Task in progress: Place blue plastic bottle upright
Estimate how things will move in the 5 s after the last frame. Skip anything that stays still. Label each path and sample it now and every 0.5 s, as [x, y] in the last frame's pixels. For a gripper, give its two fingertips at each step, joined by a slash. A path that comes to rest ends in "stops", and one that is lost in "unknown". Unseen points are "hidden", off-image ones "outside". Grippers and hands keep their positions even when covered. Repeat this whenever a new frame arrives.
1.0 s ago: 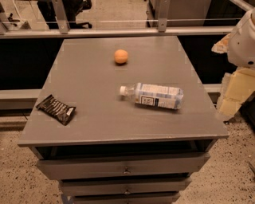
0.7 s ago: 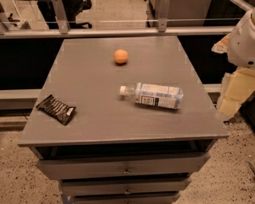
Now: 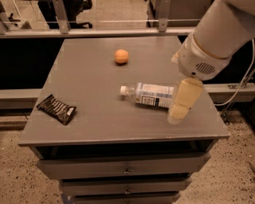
clear plastic bottle with blue label: [153, 96] [153, 96] [153, 96] [153, 96] [153, 95] [152, 86] [150, 77] [147, 69] [139, 65] [140, 64] [143, 68]
robot gripper with yellow fingers: [173, 122]/[172, 60] [147, 122]/[151, 67] [135, 121]/[140, 72] [138, 115]/[142, 76] [141, 109]/[144, 82] [138, 97]/[142, 74] [136, 84]/[141, 65] [132, 74]/[138, 57] [126, 70]/[133, 54] [127, 67]/[135, 52] [132, 69]/[139, 56]

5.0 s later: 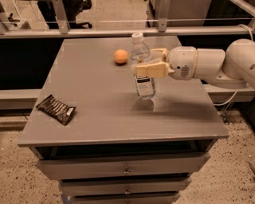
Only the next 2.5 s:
clear plastic bottle with blue label: [143, 68] [143, 70] [144, 72] [145, 73] [147, 71] [148, 69]
robot gripper with yellow fingers: [132, 69]/[139, 56] [133, 72]/[140, 58] [133, 74]/[141, 61] [136, 79]/[144, 61] [143, 90]/[153, 56] [147, 98]/[159, 52]

